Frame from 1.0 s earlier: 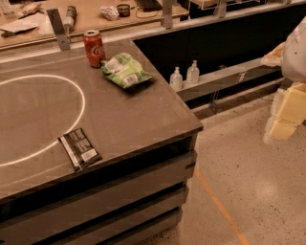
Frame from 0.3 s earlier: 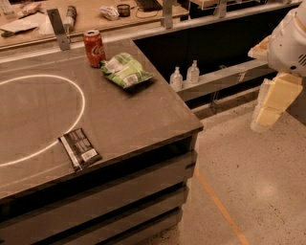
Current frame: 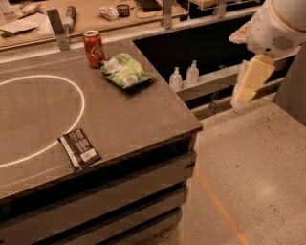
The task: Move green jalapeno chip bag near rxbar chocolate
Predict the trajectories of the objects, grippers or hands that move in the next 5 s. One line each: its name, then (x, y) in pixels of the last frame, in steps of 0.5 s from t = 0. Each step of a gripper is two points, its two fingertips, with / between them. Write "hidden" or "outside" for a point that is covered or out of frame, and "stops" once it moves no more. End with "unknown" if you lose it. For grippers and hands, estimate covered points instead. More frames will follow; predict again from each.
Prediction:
green jalapeno chip bag: (125, 71) (125, 71) (125, 71) (125, 71) (125, 71) (124, 71) (121, 72) (123, 71) (125, 68) (119, 79) (112, 90)
robot gripper: (236, 106)/(230, 39) (202, 87)/(199, 27) (176, 80)/(178, 27) (155, 79)/(163, 34) (138, 83)/(150, 43) (129, 88)/(138, 56) (124, 91)/(129, 68) (127, 89)/(127, 82) (131, 87)/(131, 81) (130, 96)/(129, 90) (129, 106)/(127, 99)

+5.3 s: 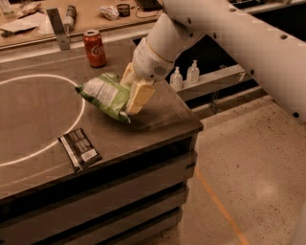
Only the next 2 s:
green jalapeno chip bag: (108, 97) (102, 100) (102, 103) (105, 106) (108, 109)
robot gripper: (129, 112)/(125, 105) (122, 117)/(119, 109) (125, 122)/(117, 101) (132, 128)/(118, 87) (139, 134)/(119, 72)

